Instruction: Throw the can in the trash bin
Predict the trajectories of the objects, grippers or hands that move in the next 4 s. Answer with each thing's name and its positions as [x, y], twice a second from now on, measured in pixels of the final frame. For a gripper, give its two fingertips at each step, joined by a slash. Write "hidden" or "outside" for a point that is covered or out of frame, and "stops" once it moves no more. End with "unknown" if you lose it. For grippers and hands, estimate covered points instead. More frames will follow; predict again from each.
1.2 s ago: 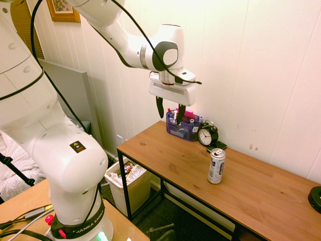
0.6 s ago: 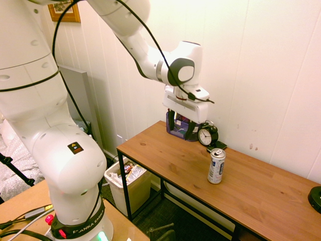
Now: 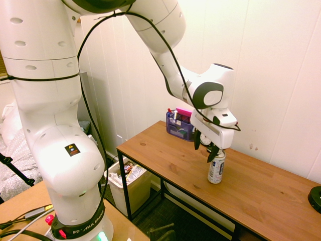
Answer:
white and silver drink can: [217, 166] [220, 167] [224, 167] [225, 167] [224, 165] [212, 145] [185, 127] [153, 110] [121, 93]
gripper: [211, 163]/[199, 151] [221, 168]/[211, 157] [227, 175]/[217, 164] [228, 174]/[218, 163] [227, 170]/[221, 163] [218, 150]/[213, 145] [148, 106]/[141, 103] [124, 93]/[118, 91] [121, 92]/[116, 90]

